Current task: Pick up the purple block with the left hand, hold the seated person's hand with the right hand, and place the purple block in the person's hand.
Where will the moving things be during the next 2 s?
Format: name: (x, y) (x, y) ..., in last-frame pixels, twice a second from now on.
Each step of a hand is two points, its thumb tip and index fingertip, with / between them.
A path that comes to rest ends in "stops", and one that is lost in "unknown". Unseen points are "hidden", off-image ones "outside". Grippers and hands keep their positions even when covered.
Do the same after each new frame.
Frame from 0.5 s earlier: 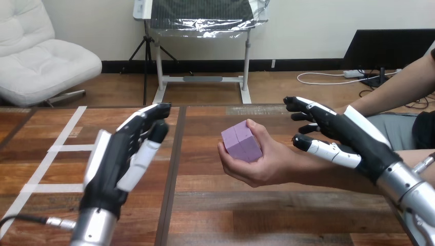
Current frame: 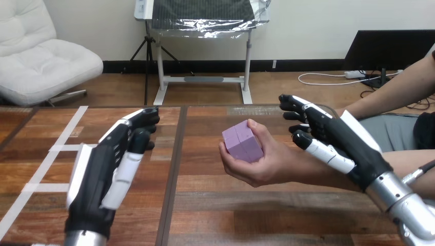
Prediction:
left robot hand: (143, 132)/(157, 111) (126, 143)/(148, 116) (126, 142)/(150, 113) (126, 140)/(153, 109) (125, 138)/(155, 106)
right robot hand: (295, 135)/(280, 98) (301, 136)/(275, 96) (310, 141)/(275, 93) (319, 146)/(274, 90) (328, 152)/(273, 87)

